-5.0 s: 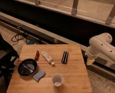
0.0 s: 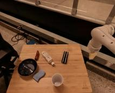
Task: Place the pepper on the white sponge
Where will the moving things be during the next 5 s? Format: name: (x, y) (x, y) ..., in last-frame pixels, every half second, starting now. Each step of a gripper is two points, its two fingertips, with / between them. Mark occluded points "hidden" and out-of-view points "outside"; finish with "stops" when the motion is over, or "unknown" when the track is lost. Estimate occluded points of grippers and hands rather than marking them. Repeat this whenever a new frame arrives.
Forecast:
robot's right gripper: (90, 59)/(87, 49) (90, 59)/(87, 49) (90, 58)/(86, 48) (88, 57)/(85, 48) (88, 56)/(85, 48) (87, 54)/(85, 49) (84, 52)/(83, 50) (84, 55)/(80, 48) (75, 58)/(67, 46) (62, 57)/(54, 47) (60, 58)/(52, 48)

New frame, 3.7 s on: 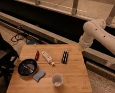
robot's right gripper: (82, 56)/(76, 47) (69, 58)/(61, 46) (60, 57)/(52, 47) (59, 57)/(50, 47) (47, 56)/(38, 48) (38, 57)/(28, 49) (40, 57)/(30, 49) (42, 59)/(33, 50) (42, 59)/(33, 50) (41, 58)/(32, 50) (41, 54)/(32, 48)

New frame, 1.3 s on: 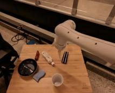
robot's right gripper: (60, 58)/(52, 48) (53, 57)/(44, 47) (40, 57)/(30, 49) (38, 57)/(28, 49) (40, 58)/(31, 50) (43, 59)/(33, 50) (42, 59)/(32, 50) (41, 56)/(32, 50) (42, 54)/(33, 48) (42, 54)/(33, 48) (43, 55)/(34, 49)

